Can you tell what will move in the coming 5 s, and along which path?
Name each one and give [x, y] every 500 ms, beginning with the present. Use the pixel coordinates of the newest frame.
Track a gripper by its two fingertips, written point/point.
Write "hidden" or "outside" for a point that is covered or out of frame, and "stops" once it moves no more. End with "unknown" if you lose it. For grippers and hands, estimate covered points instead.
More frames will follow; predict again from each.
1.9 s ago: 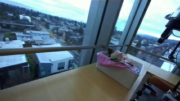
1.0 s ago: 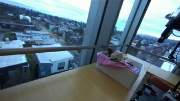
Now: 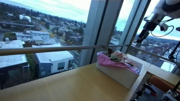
pink garment: [113, 62] [113, 62] [112, 62] [115, 61] [116, 62] [118, 61] [123, 56] [125, 54] [112, 63] [104, 71] [98, 80]
lavender floral garment: [121, 63] [121, 63] [121, 64] [121, 64] [121, 64] [122, 62] [122, 54] [119, 49] [99, 54] [90, 59] [87, 65]
peach garment: [123, 58] [123, 58] [122, 59] [121, 59] [122, 59] [123, 59] [125, 61] [126, 62] [125, 62] stops
olive green cloth: [115, 58] [115, 58] [114, 58] [116, 59] [116, 59] [116, 58] [112, 55] [109, 53] hidden hidden hidden
gripper: [140, 43]/[137, 43] [128, 57]/[126, 58] [124, 70]/[122, 73] [122, 75]/[121, 77] [122, 76]/[122, 76] [125, 72]/[125, 72] [129, 57]/[129, 57] [127, 40]/[127, 40] [120, 32]/[120, 32] [113, 49]/[113, 49] [102, 65]/[102, 65]

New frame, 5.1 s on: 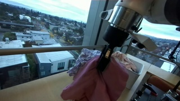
pink garment: [97, 83] [95, 83] [93, 83] [92, 83] [95, 80] [97, 79] [95, 84] [94, 85] stops
lavender floral garment: [86, 66] [87, 68] [89, 69] [90, 71] [93, 69] [95, 70] [94, 76] [97, 78] stops
gripper: [97, 68]/[97, 68] [85, 76]/[85, 76] [92, 70]/[92, 70] [98, 67]/[98, 67] [103, 63]/[103, 63] [104, 64]/[104, 64] [105, 63]/[104, 66] [108, 59]/[105, 64] [114, 54]/[110, 57] [117, 53]/[114, 56] [116, 60]/[113, 63]

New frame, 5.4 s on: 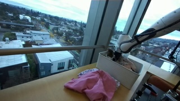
beige knit garment: [118, 63] [118, 62] [117, 61] [117, 58] [116, 47] [115, 35] [114, 20] [110, 25] [101, 62] [99, 74] [96, 75]
peach garment: [125, 63] [125, 64] [125, 64] [125, 62] [120, 51] [116, 40] [111, 38] [107, 46] [103, 67] [105, 78] [104, 78]
gripper: [116, 62]/[113, 65] [114, 64]/[112, 67] [113, 65]/[112, 66] [115, 59]/[115, 60] [119, 44]/[118, 44] [119, 27]/[118, 27] [120, 4]/[119, 4] [116, 9]/[115, 9] [104, 52]/[104, 53] [103, 68]/[102, 70] [106, 58]/[103, 62]

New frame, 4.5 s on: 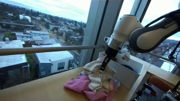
dark navy garment: [126, 70] [126, 70] [126, 70] [126, 70] [127, 70] [126, 71] [125, 71] [123, 65] [121, 53] [119, 42] [114, 38]
cream knit cloth: hidden hidden hidden hidden hidden hidden hidden hidden hidden [107, 40] [103, 42]
gripper: [103, 68]/[101, 70] [107, 57]/[103, 61] [116, 50]/[113, 53] [124, 58]/[120, 61] [126, 70]/[123, 73] [123, 74]/[120, 77] [119, 75]/[119, 76] [116, 71]/[116, 71] [118, 55]/[118, 55] [120, 36]/[120, 36] [117, 20]/[117, 20]

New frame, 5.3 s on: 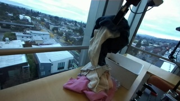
beige knit garment: [96, 75] [96, 79] [95, 83] [93, 84] stops
dark navy garment: [111, 37] [104, 59] [100, 74] [100, 76] [99, 75] stops
cream knit cloth: [100, 43] [91, 67] [87, 79] [86, 81] stops
gripper: [113, 27]/[113, 27] [104, 56]/[104, 56] [102, 81]/[102, 81] [102, 83]/[101, 84] [106, 66]/[103, 70] [114, 50]/[111, 52] [117, 49]/[113, 52] [117, 49]/[113, 51] [121, 48]/[118, 50] [117, 55]/[114, 57] [115, 62]/[112, 64]

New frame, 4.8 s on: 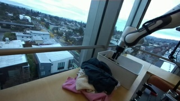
dark navy garment: [99, 75] [99, 75] [99, 75] [99, 75] [99, 75] [99, 75] [99, 75] [99, 76] [98, 79] stops
olive green cloth: [113, 62] [113, 62] [113, 62] [113, 62] [113, 61] [110, 51] [105, 42] [100, 54] [92, 64] stops
small white cloth: hidden hidden hidden hidden hidden [114, 57] [111, 50] [108, 63] [103, 72] stops
gripper: [115, 59]/[112, 62] [116, 65]/[112, 67] [116, 68]/[112, 70] [111, 70]/[109, 72] [111, 68]/[110, 69] [115, 53]/[114, 53] [110, 45]/[110, 46] [107, 55]/[107, 57] [100, 68]/[100, 70] [107, 54]/[107, 60] [122, 45]/[120, 49]

